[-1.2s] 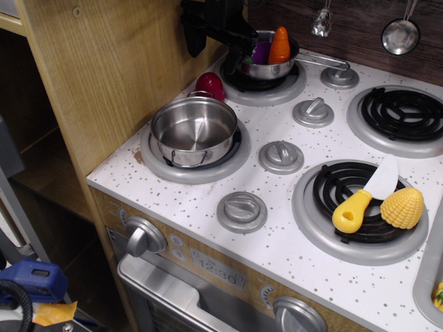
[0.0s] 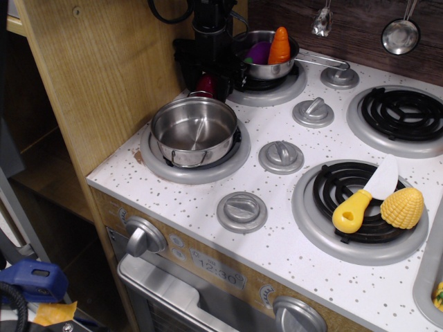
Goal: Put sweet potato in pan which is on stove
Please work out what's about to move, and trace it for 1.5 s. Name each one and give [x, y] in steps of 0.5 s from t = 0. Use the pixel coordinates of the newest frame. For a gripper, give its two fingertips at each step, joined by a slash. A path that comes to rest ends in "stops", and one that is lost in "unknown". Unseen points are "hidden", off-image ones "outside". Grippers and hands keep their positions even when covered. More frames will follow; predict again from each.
dark red toy sweet potato: [208, 91] [214, 70] [206, 62] [203, 71]
black robot gripper: [193, 94]/[221, 103] [196, 69]/[225, 83] [187, 60]/[221, 75] [183, 70]/[221, 84]

